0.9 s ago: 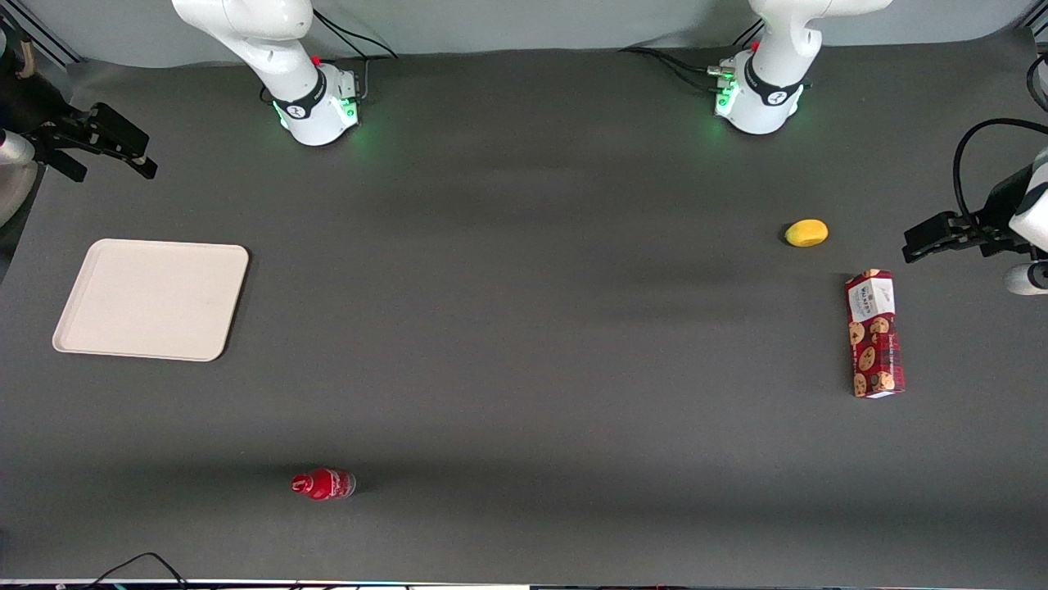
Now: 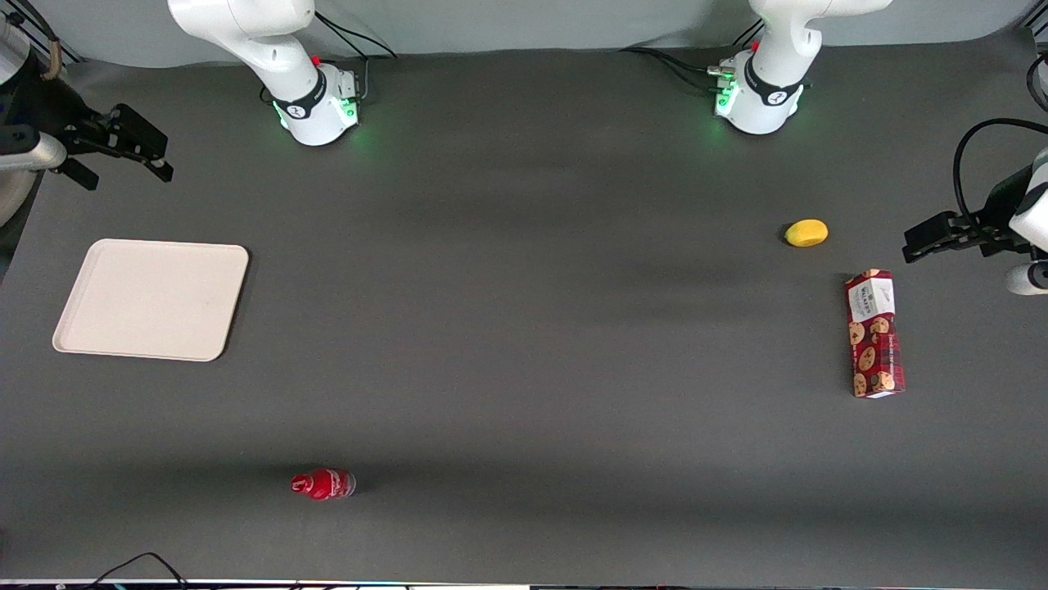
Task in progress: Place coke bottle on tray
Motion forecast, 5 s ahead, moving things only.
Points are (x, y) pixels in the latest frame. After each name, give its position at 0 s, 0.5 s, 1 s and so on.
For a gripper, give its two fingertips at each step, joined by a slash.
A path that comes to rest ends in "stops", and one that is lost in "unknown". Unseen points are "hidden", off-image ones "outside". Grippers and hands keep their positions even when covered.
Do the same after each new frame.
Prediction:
red coke bottle: (326, 485) (326, 485) (326, 485) (326, 485) (326, 485) (326, 485) (298, 439) (264, 381) (101, 270) (11, 242) (28, 271)
left gripper: (169, 179)/(93, 187) (223, 280)/(163, 294) (278, 382)/(233, 400) (323, 466)/(295, 490) (325, 471)/(305, 493) (321, 472)/(310, 492) (290, 424)/(282, 447) (253, 365)/(245, 392) outside outside outside

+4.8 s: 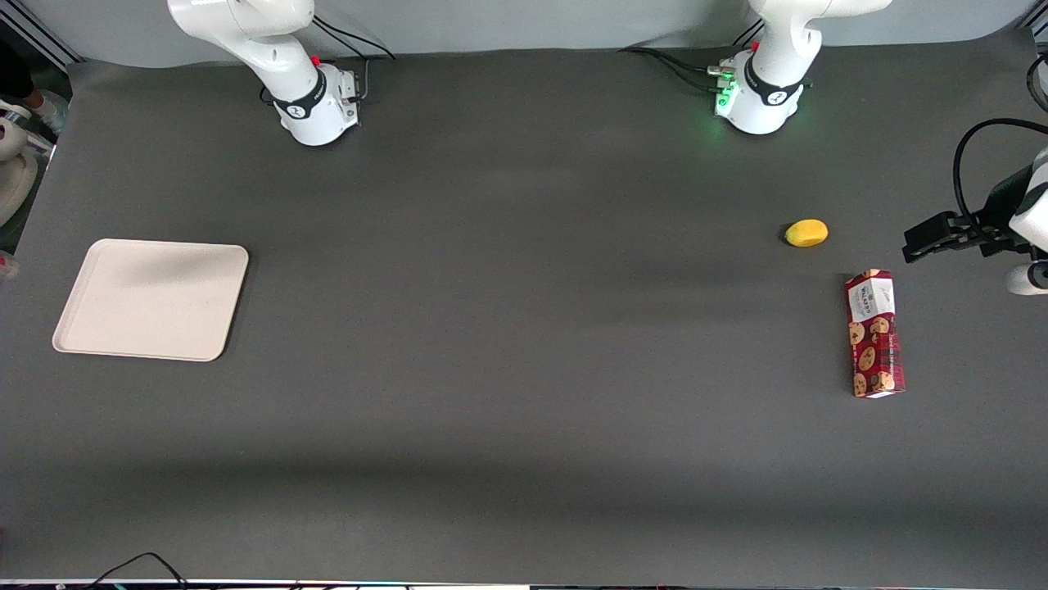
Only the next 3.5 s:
red coke bottle: (2, 262) (60, 282) (81, 288) stops
left gripper: outside (47, 265)/(36, 282) (53, 265)/(41, 282) (55, 262)/(42, 280) (61, 257)/(30, 284) (55, 247)/(13, 275) (63, 225)/(19, 244) (149, 195)/(75, 218)

